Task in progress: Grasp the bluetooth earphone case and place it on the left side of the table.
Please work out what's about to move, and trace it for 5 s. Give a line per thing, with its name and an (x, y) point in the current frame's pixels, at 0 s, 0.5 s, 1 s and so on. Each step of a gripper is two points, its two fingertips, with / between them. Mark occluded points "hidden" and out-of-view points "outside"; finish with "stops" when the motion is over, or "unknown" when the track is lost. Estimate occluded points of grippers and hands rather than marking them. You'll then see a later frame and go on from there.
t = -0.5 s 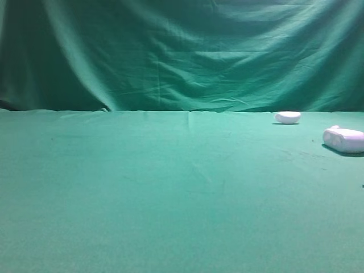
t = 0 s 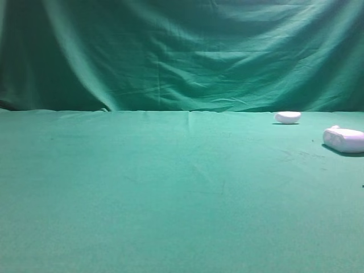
white earphone case: (345, 140) (345, 140) (345, 140) (345, 140) (345, 140) (345, 140) (345, 140) (345, 140) (344, 140) (343, 138) (237, 60)
black two-finger gripper: outside outside outside outside outside outside (336, 134)/(363, 134) (319, 153)/(363, 152) (323, 151)/(363, 150) (332, 149)/(363, 147) (224, 65)/(258, 70)

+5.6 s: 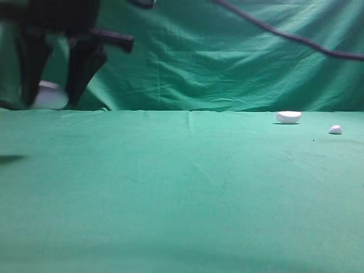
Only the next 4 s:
white earphone case: (49, 96) (30, 140) stops
black two-finger gripper: (28, 105)/(72, 106) (1, 134)/(71, 137) (0, 32)/(58, 36) outside outside outside outside outside outside

